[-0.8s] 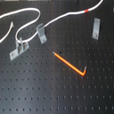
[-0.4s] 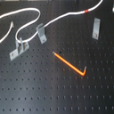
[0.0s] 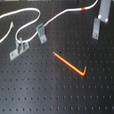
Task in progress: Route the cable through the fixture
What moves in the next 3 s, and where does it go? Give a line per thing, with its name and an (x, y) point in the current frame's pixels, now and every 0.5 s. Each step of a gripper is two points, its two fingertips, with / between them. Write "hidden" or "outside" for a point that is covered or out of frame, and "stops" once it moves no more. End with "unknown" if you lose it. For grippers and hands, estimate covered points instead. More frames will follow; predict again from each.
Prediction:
white cable with red band: (43, 27) (44, 24) (45, 22) (45, 22) stops
robot gripper: outside outside (92, 3)/(94, 2) (91, 11)/(93, 9) (91, 15)/(93, 14) (92, 19)/(93, 17) (89, 19)/(91, 17)

